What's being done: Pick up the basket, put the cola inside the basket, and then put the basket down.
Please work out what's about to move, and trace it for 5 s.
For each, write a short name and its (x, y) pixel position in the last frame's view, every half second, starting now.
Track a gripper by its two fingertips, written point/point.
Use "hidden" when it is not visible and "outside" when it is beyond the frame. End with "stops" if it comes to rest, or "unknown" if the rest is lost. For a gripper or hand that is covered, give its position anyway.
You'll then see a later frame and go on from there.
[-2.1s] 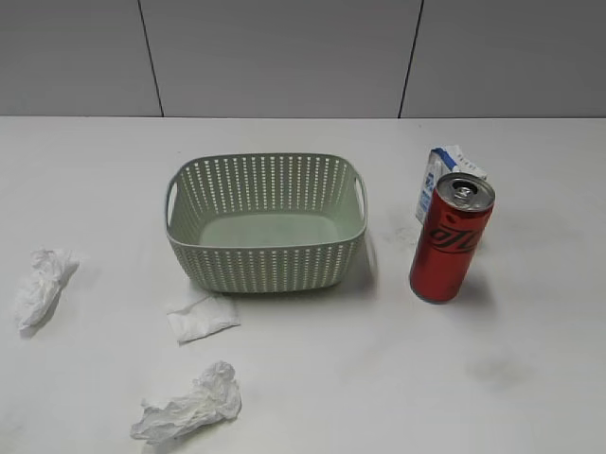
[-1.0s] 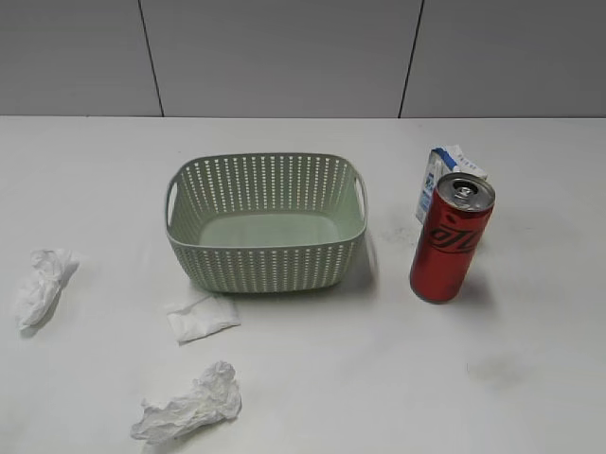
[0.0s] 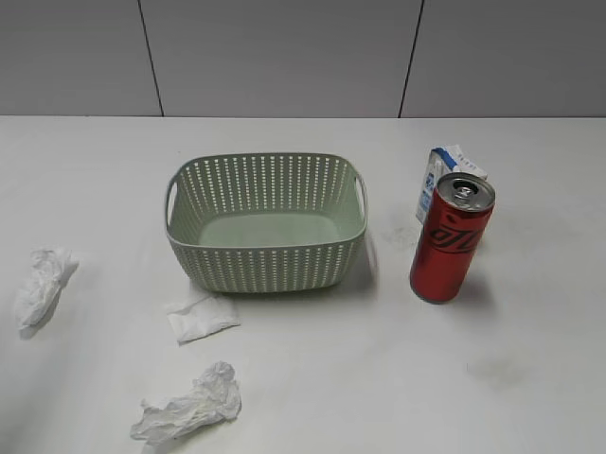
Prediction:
green perforated basket: (266, 221) (266, 221) (266, 221) (266, 221) (267, 221) (269, 220) (257, 208) (229, 252) (254, 257) (260, 259) (260, 259)
robot's left gripper: outside (38, 48)/(88, 44) (135, 157)/(179, 162) (165, 221)/(203, 222) (176, 233)/(201, 233) (189, 231)/(189, 231) (173, 213)/(173, 213) (138, 267)/(138, 267) (171, 264)/(171, 264) stops
robot's right gripper: outside outside outside outside outside outside outside outside (575, 156)/outside (449, 190)/(514, 184) (422, 220)/(481, 215)

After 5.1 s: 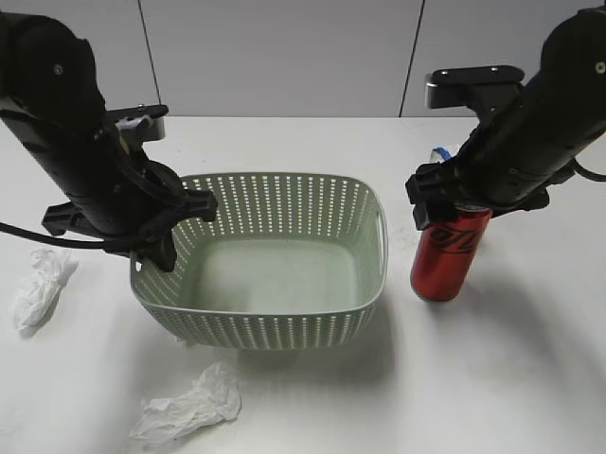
green perforated basket: (260, 259) (260, 259) (260, 259) (261, 259) (262, 257) (263, 256) (267, 255) (283, 240) (300, 213) (302, 207) (301, 212)
red cola can: (451, 237) (463, 210) (452, 143) (357, 166) (327, 255) (333, 260) (339, 257) (350, 235) (361, 202) stops
robot's left gripper: (171, 264)/(171, 264) (171, 264)/(171, 264) (171, 265)/(171, 265) (172, 265)/(172, 265) (171, 264)/(171, 264) (174, 260)/(174, 260) (180, 262)/(180, 262) (193, 251)/(193, 251) (220, 218)/(220, 218) (219, 223)/(225, 222) (198, 204)/(251, 198)
robot's right gripper: (422, 222)/(478, 217) (437, 199)/(485, 195) (459, 96)/(506, 80) (313, 169)/(350, 136) (305, 259)/(334, 221) (305, 186)/(349, 141) (524, 110)/(578, 89) outside outside outside outside

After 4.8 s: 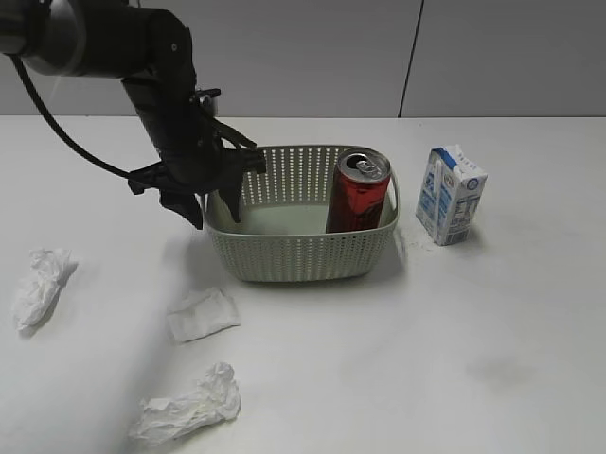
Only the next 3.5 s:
robot's left gripper: (206, 223)/(241, 218) (167, 139)/(221, 136) (52, 36)/(107, 32) outside outside outside stops

